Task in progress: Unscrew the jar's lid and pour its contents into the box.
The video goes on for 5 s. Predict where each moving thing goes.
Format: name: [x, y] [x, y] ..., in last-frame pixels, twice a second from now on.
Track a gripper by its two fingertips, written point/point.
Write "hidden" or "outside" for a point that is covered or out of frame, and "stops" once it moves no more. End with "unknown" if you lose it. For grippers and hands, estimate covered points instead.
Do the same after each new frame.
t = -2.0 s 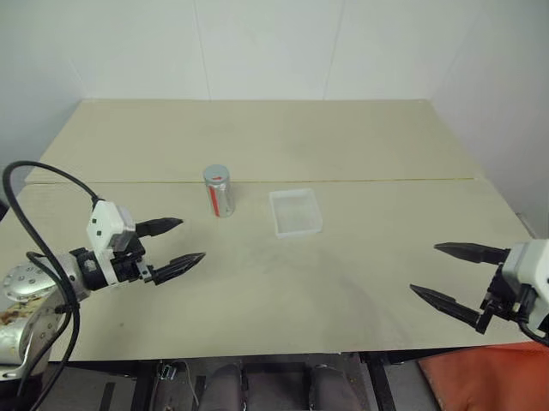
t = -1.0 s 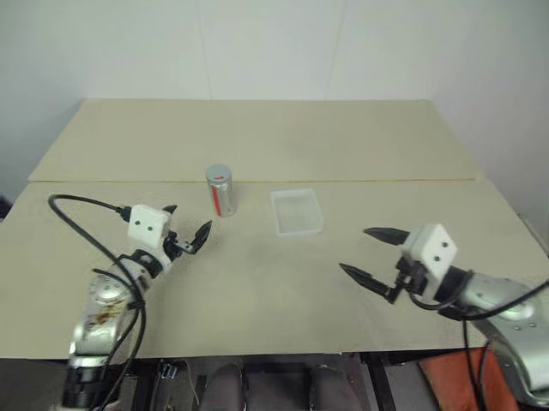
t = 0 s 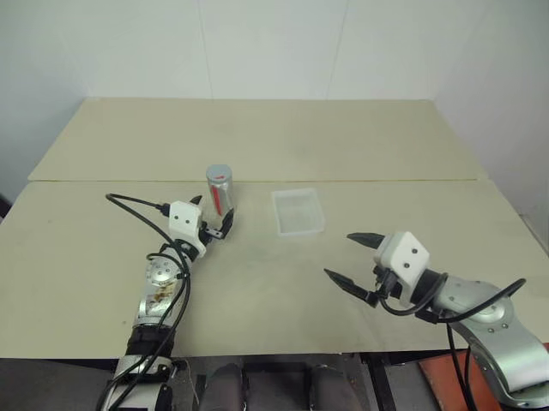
silver jar with red stripe: [220, 193] [220, 193] [222, 192] [238, 195] [270, 207] [283, 214] [289, 216] [292, 217] [289, 223] [290, 247] [293, 254]
gray lid with red mark: [218, 174] [218, 174] [220, 172] [236, 175] [270, 185] [284, 192] [291, 194] [293, 194] [289, 202] [289, 224] [294, 233]
left gripper: [202, 195]/[233, 207] [207, 186]/[239, 197] [210, 184]/[238, 191] [228, 187]/[246, 194] [262, 197]/[278, 209] [276, 204]/[290, 218] [281, 207]/[296, 221] [283, 207]/[298, 222] [282, 214]/[296, 229] [285, 235]/[295, 253] [288, 241]/[297, 263]
right gripper: [347, 235]/[323, 269] [345, 236]/[322, 270] [349, 237]/[325, 270] [343, 224]/[318, 256] [320, 192]/[291, 222] [307, 182]/[276, 211] [301, 177]/[270, 202] [298, 179]/[274, 198] [293, 185]/[269, 205] [286, 205]/[270, 234] [288, 214]/[279, 246]

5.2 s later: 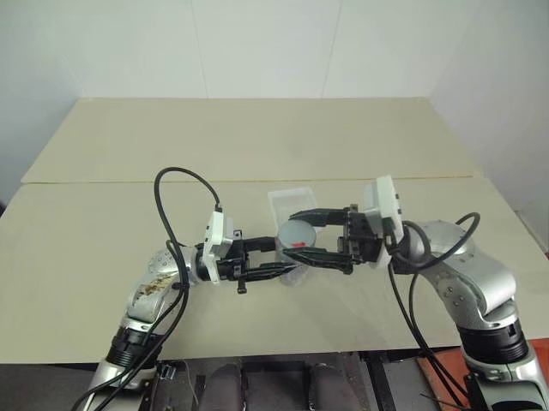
silver jar with red stripe: [294, 257] [292, 249] [289, 232] [292, 225] [292, 227] [292, 236] [294, 252] [295, 253] [293, 247] stops
gray lid with red mark: [296, 236] [293, 228] [289, 212] [293, 205] [293, 207] [293, 218] [295, 234] [297, 234] [295, 228] stops
left gripper: [290, 243]/[298, 266] [287, 236]/[295, 258] [282, 222]/[292, 242] [285, 215]/[297, 234] [285, 218]/[297, 237] [286, 227]/[297, 246] [289, 240]/[296, 262] [290, 241]/[298, 263] [288, 236]/[297, 257] stops
right gripper: [289, 218]/[282, 251] [295, 213]/[285, 251] [306, 197]/[283, 234] [305, 184]/[277, 216] [298, 188]/[275, 216] [292, 198]/[276, 227] [291, 213]/[281, 246] [297, 213]/[286, 250] [302, 203]/[287, 246] [293, 199]/[276, 241] [304, 203]/[288, 245]

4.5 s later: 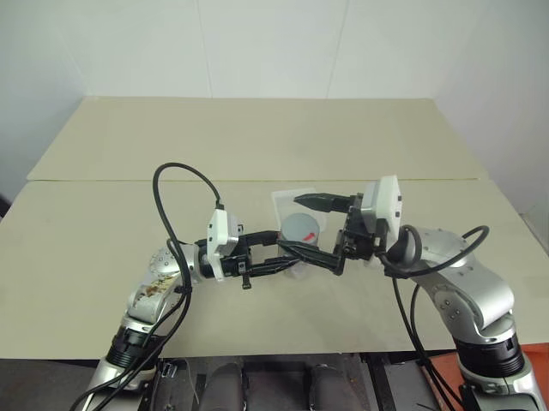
right gripper: [293, 199]/[276, 241] [304, 203]/[288, 245] [315, 208]/[299, 249] [323, 214]/[306, 256] [310, 207]/[294, 250] [297, 201]/[281, 244] [304, 206]/[288, 247] [313, 210]/[299, 252] [312, 208]/[298, 252] [299, 201]/[285, 246] [300, 201]/[285, 244]

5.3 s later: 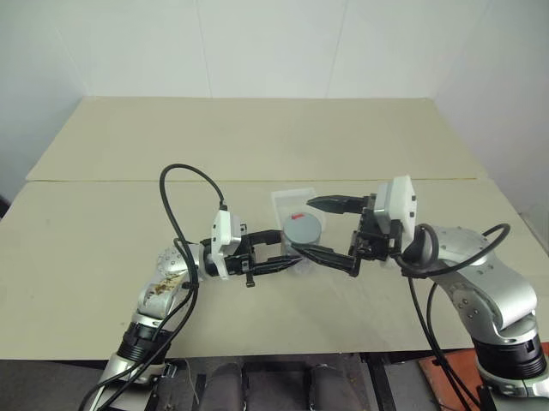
right gripper: [306, 202]/[291, 245] [319, 205]/[302, 246] [318, 210]/[303, 253] [303, 207]/[290, 252] [301, 200]/[282, 241] [303, 196]/[281, 234] [308, 199]/[287, 237] [313, 203]/[293, 242] [306, 206]/[288, 247] [301, 207]/[286, 245] [300, 208]/[286, 241]

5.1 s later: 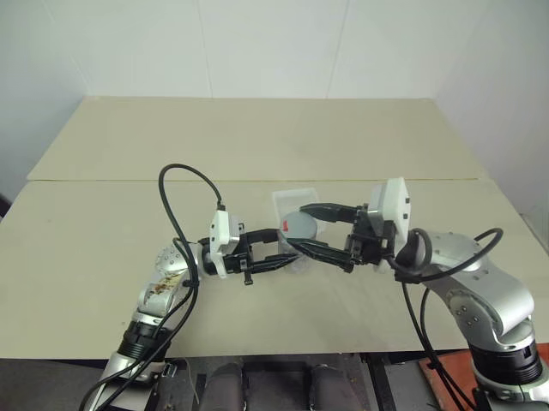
silver jar with red stripe: [297, 244] [295, 245] [292, 247] [284, 243] [268, 227] [252, 212] [249, 197] [265, 183] [281, 168] [281, 159] [265, 151]
gray lid with red mark: [298, 227] [298, 229] [300, 228] [314, 233] [344, 248] [373, 264] [383, 273] stops
left gripper: [292, 234]/[301, 255] [291, 235]/[300, 256] [288, 237]/[296, 260] [281, 234]/[287, 257] [264, 218]/[272, 238] [248, 202]/[256, 220] [246, 190]/[255, 203] [263, 179]/[272, 184] [280, 167]/[289, 165] [279, 161]/[291, 157] [259, 151]/[274, 151]
right gripper: [299, 208]/[287, 240] [299, 210]/[287, 241] [300, 209]/[288, 241] [315, 214]/[300, 243] [345, 232]/[329, 253] [376, 251]/[357, 263] [389, 259]/[366, 272] [386, 253]/[361, 272] [384, 247]/[356, 272] [381, 245]/[352, 273] [378, 245]/[350, 274]

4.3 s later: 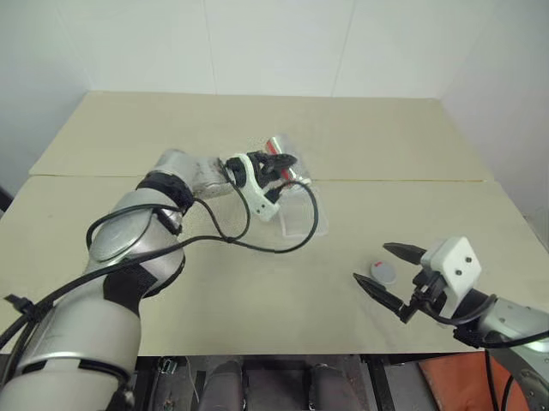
silver jar with red stripe: [288, 162] [271, 154] [255, 147] [235, 157] [219, 189] [222, 204] [224, 206] [225, 206] [222, 207] stops
left gripper: [287, 165]/[298, 159] [267, 155]/[281, 153] [247, 144]/[264, 147] [225, 153]/[244, 158] [210, 185]/[229, 189] [212, 199]/[233, 204] [202, 217]/[224, 230] [187, 237]/[211, 258] [179, 250]/[191, 286] [185, 265]/[193, 304] [178, 271]/[184, 309]
right gripper: [383, 245]/[353, 273] [379, 245]/[350, 273] [376, 245]/[348, 274] [369, 244]/[344, 274] [361, 245]/[337, 275] [361, 247]/[337, 276] [367, 251]/[344, 282] [373, 255]/[353, 289] [415, 271]/[400, 312] [419, 279]/[403, 320] [402, 280]/[383, 317]

